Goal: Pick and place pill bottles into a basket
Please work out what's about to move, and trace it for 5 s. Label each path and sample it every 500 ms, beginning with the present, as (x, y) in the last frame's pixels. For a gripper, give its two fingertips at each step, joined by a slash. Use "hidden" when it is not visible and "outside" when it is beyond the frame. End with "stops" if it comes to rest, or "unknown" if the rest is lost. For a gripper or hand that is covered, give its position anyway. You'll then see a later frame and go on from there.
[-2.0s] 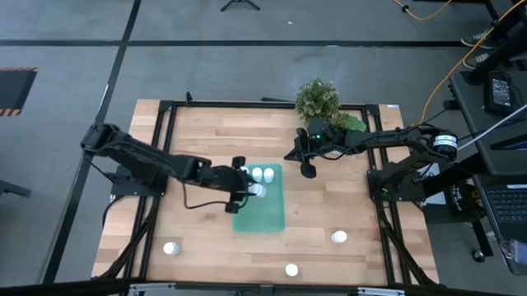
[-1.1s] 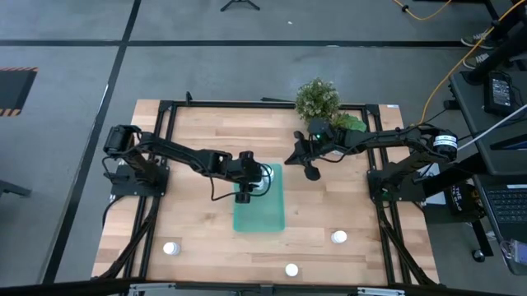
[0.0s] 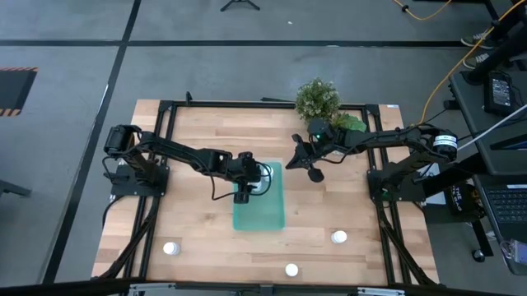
robot's left gripper: (257, 178)/(257, 187) (257, 178)/(257, 187) (257, 175)/(257, 183) (260, 178)/(258, 187) (246, 177)/(246, 181) (246, 179)/(246, 179) (244, 189)/(244, 189) (238, 192)/(238, 192) stops
robot's right gripper: (287, 169)/(286, 169) (287, 169)/(286, 168) (287, 169)/(286, 168) (287, 169)/(286, 169) (295, 174)/(295, 174) (306, 195)/(306, 195) (307, 207)/(307, 207) (320, 218)/(320, 218) (323, 238)/(323, 238) (310, 257)/(310, 257) (307, 266)/(306, 265)

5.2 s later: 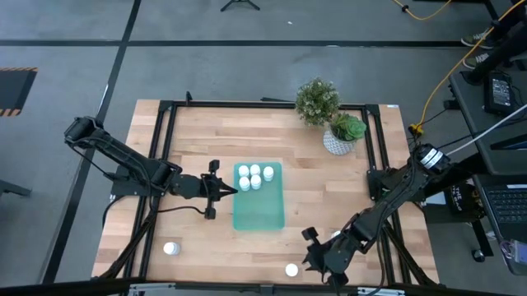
white pill bottle: (291, 270) (291, 270) (291, 270) (291, 270) (291, 270) (291, 269) (291, 269) (291, 269) (291, 269) (294, 261) (294, 243)
robot's right gripper: (307, 270)/(304, 264) (304, 274)/(297, 259) (301, 277)/(294, 262) (298, 278)/(291, 263) (296, 280)/(289, 265) (295, 279)/(289, 263) (293, 278)/(286, 263) (292, 278)/(286, 263) (291, 276)/(287, 267) (294, 268)/(289, 259) (296, 246)/(292, 237)

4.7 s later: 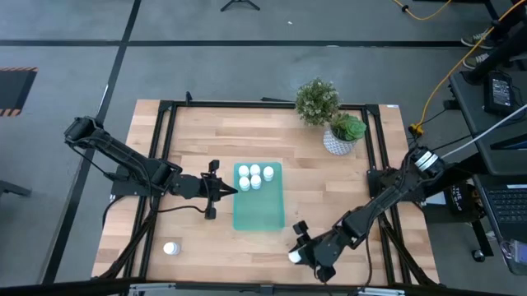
white pill bottle: (296, 257) (293, 234) (290, 211) (280, 201) (270, 189) (270, 181) stops
robot's right gripper: (295, 262)/(291, 253) (298, 235)/(293, 226) (291, 218)/(287, 209) (283, 204)/(280, 195) (269, 195)/(267, 186) (267, 186)/(266, 178) stops

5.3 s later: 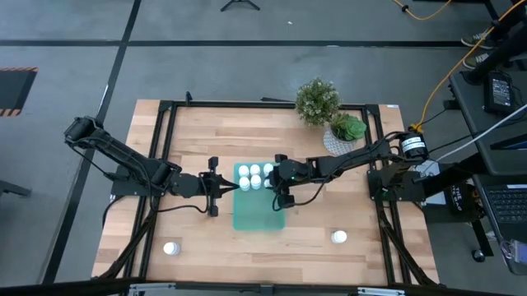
robot's right gripper: (267, 188)/(266, 180) (266, 188)/(265, 179) (264, 187)/(263, 178) (276, 184)/(275, 177) (293, 195)/(293, 194) (304, 203)/(304, 203) (319, 220)/(319, 220) (333, 231)/(333, 231) (346, 243)/(346, 243) (340, 245)/(344, 239) (341, 250)/(352, 235)

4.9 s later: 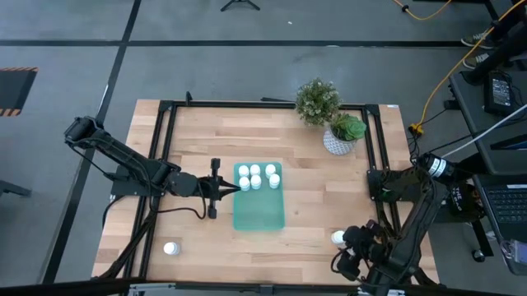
white pill bottle: (338, 237) (338, 237) (339, 237) (339, 236) (340, 235) (335, 235) (321, 228) (298, 212) (280, 203) (274, 197) hidden
robot's right gripper: (340, 248)/(349, 235) (337, 245)/(350, 232) (337, 242)/(349, 230) (335, 238)/(347, 227) (338, 236)/(344, 230) (335, 238)/(340, 232) (321, 232)/(325, 224) (295, 217)/(296, 208) (278, 208)/(278, 199) (273, 199)/(274, 191) (271, 199)/(272, 191)

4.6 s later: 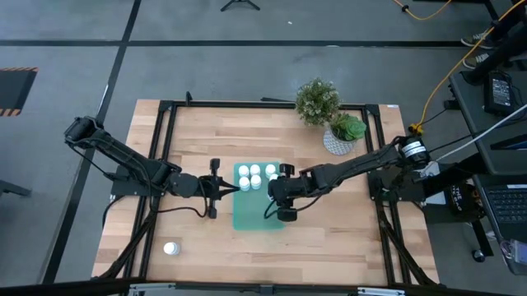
robot's left gripper: (240, 189)/(240, 189) (240, 189)/(240, 189) (239, 189)/(239, 189) (239, 189)/(239, 189) (239, 189)/(239, 189) (239, 189)/(239, 189) (239, 190)/(239, 195) (237, 200)/(233, 215) (234, 206)/(229, 223) (217, 227)/(207, 243) (200, 242)/(187, 256)

